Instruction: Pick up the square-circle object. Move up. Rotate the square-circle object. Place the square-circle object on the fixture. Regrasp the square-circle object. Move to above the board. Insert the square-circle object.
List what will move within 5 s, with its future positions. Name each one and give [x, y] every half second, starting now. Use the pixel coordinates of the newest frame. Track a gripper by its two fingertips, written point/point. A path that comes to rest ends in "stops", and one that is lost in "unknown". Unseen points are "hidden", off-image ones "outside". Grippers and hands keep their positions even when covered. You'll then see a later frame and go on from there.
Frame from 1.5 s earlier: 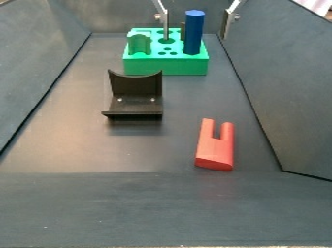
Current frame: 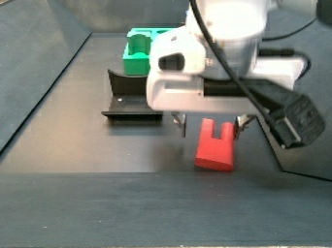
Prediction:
red two-pronged square-circle block: [215, 147] [215, 147] [214, 147] [216, 145] [217, 143] [218, 138] [214, 116] [211, 95] [206, 85] [200, 82] [199, 79]
gripper: [186, 133]/[231, 135] [191, 133]/[232, 136] [195, 134]/[236, 138] [206, 136]/[225, 137] [208, 135]/[227, 137] [208, 127]/[227, 129] [204, 103]/[224, 105] [203, 79]/[223, 81] [204, 78]/[222, 84] [206, 77]/[220, 85] [208, 76]/[218, 86]

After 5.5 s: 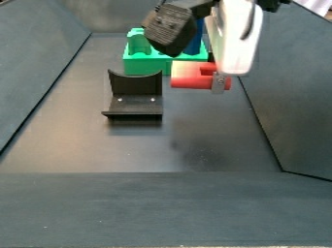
red two-pronged square-circle block: [199, 75] [199, 72] [202, 71] [207, 69] [211, 68] [214, 68] [210, 91] [207, 105] stops
gripper: [211, 76]/[214, 87] [215, 76]/[211, 86] [218, 77]/[208, 85] [220, 78]/[205, 84] [222, 80]/[203, 82] [222, 83]/[203, 84] [218, 104]/[201, 104] [221, 118]/[191, 119] [227, 107]/[188, 107] [233, 85]/[190, 85] [232, 78]/[193, 85]

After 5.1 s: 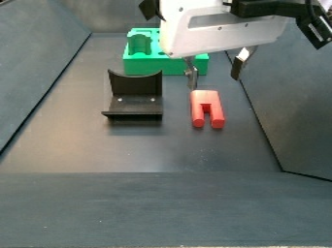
gripper: [231, 78]/[194, 87] [225, 75]/[199, 91] [219, 73]/[206, 94] [212, 72]/[214, 96] [205, 72]/[222, 96] [199, 73]/[228, 94] [194, 75]/[233, 91] [192, 79]/[235, 87] [191, 82]/[235, 84] [191, 97]/[232, 98] [189, 114]/[227, 115]

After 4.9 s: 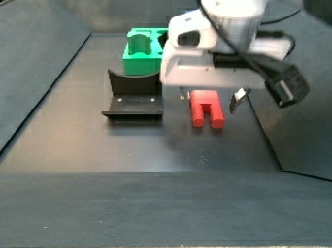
red two-pronged square-circle block: [207, 107] [207, 107] [210, 91] [213, 71] [216, 47] [209, 24] [188, 12] [166, 8] [150, 12] [136, 15] [134, 35]
gripper: [189, 111]/[228, 112] [198, 119]/[215, 120] [200, 104]/[218, 105] [202, 86]/[221, 87] [207, 58]/[228, 59] [201, 34]/[222, 35] [174, 23]/[195, 25] [153, 19]/[174, 22] [139, 27]/[160, 29] [124, 33]/[146, 32] [122, 38]/[143, 37]

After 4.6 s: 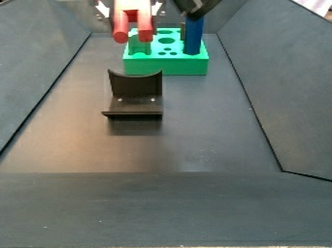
red two-pronged square-circle block: [133, 16] [134, 40] [134, 64] [135, 87] stops
gripper: [122, 33]/[143, 32] [123, 44]/[144, 43] [126, 77]/[144, 77] [126, 101]/[143, 101] [116, 101]/[152, 100] [110, 79]/[150, 78] [106, 55]/[149, 54] [108, 11]/[152, 9] [109, 9]/[152, 5] stops

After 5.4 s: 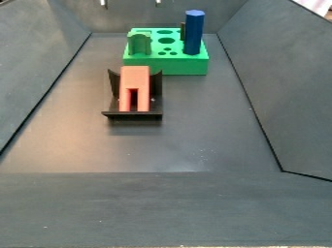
red two-pronged square-circle block: [135, 87] [135, 87] [135, 87] [135, 87] [135, 87] [135, 87] [136, 86] [142, 62] [146, 35] [149, 13] [151, 0]
gripper: [109, 8]/[155, 6] [108, 7]/[155, 4] [110, 13]/[156, 9] [114, 46]/[157, 43] [118, 71]/[157, 69] [118, 84]/[155, 82] [129, 85]/[145, 83] [135, 62]/[152, 60] [137, 29]/[155, 27] outside outside

